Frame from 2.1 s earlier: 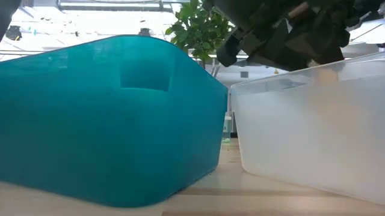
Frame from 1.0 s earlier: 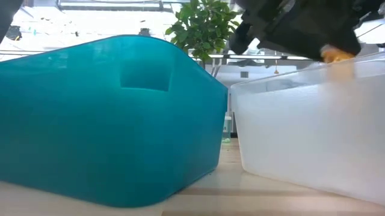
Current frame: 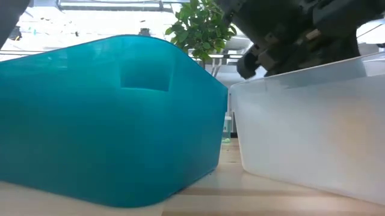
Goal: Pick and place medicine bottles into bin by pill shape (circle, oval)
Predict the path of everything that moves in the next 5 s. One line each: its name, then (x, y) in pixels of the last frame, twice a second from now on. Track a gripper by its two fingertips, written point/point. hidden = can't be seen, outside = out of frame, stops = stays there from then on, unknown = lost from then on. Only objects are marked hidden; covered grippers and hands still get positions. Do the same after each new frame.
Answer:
orange medicine bottle: (351, 126) (345, 132) (345, 136) (343, 140) stops
robot's left gripper: (336, 75)/(353, 73) (329, 86)/(347, 84) (326, 87)/(348, 86) (320, 69)/(361, 59) (285, 26)/(310, 19) (227, 0)/outside (184, 3)/outside (199, 38)/(206, 30) (219, 52)/(228, 45) (227, 80)/(238, 77) (228, 79)/(239, 75)
robot's right gripper: (304, 35)/(305, 48) (304, 35)/(305, 48) (304, 35)/(305, 48) (304, 35)/(305, 48) (300, 28)/(301, 42) (299, 25)/(300, 39) (295, 29)/(299, 42) stops

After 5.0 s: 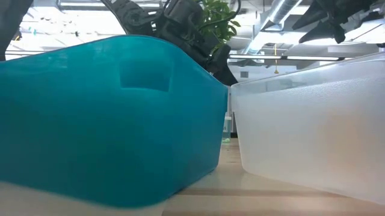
green medicine bottle: (225, 130) (225, 130) (225, 130) (225, 130) (226, 125) (229, 114) (245, 67) (263, 13) (314, 17) (322, 93) (316, 123)
robot's left gripper: (228, 79)/(239, 75) (228, 79)/(240, 75) (224, 93)/(236, 93) (224, 107)/(235, 107) (228, 107)/(232, 107) (234, 101)/(239, 100) (248, 59)/(254, 57) outside outside (317, 51)/(336, 42) (302, 75)/(316, 73)
robot's right gripper: (293, 28)/(298, 41) (293, 28)/(298, 41) (293, 29)/(299, 41) (294, 30)/(299, 43) (294, 31)/(300, 43) (294, 31)/(300, 43) (294, 31)/(300, 43) (294, 31)/(300, 43) (296, 35)/(302, 47) (300, 40)/(306, 51) (300, 40)/(306, 51)

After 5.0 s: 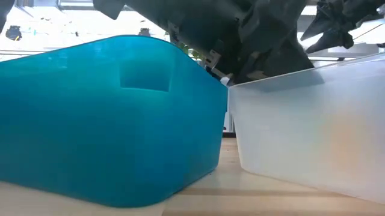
green medicine bottle: (316, 123) (315, 128) (313, 134) (311, 139) stops
robot's left gripper: (302, 75)/(316, 73) (305, 77)/(320, 73) (301, 76)/(324, 70) (303, 41)/(327, 31) (260, 27)/(276, 20) (249, 80)/(263, 78) (248, 101)/(262, 102) (249, 106)/(259, 107) (251, 108)/(260, 109) (256, 105)/(261, 105) (306, 23)/(314, 16)

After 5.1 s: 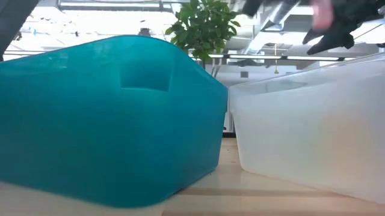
pink medicine bottle: (322, 9) (307, 37) (299, 70) (310, 111) (309, 125) (308, 138) stops
robot's left gripper: outside outside (289, 42)/(308, 33) (304, 73)/(324, 66) (300, 75)/(322, 69) (296, 78)/(322, 71) (305, 51)/(340, 35) outside outside outside outside
robot's right gripper: (301, 43)/(307, 53) (303, 45)/(309, 55) (304, 46)/(310, 56) (304, 46)/(310, 56) (304, 46)/(311, 56) (304, 46)/(311, 56) (304, 46)/(310, 56) (303, 45)/(309, 55) (299, 20)/(298, 35) outside outside/(300, 15)

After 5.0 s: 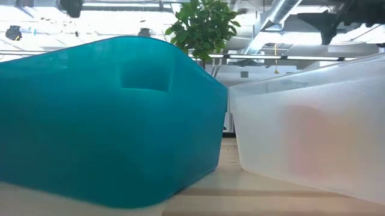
robot's left gripper: outside (99, 3)/outside (105, 31)/(94, 13) (110, 33)/(102, 18) (110, 38)/(104, 23) stops
robot's right gripper: outside/(300, 15) (306, 11)/(294, 31) (306, 20)/(294, 37) (304, 34)/(293, 50) (304, 64)/(294, 76) stops

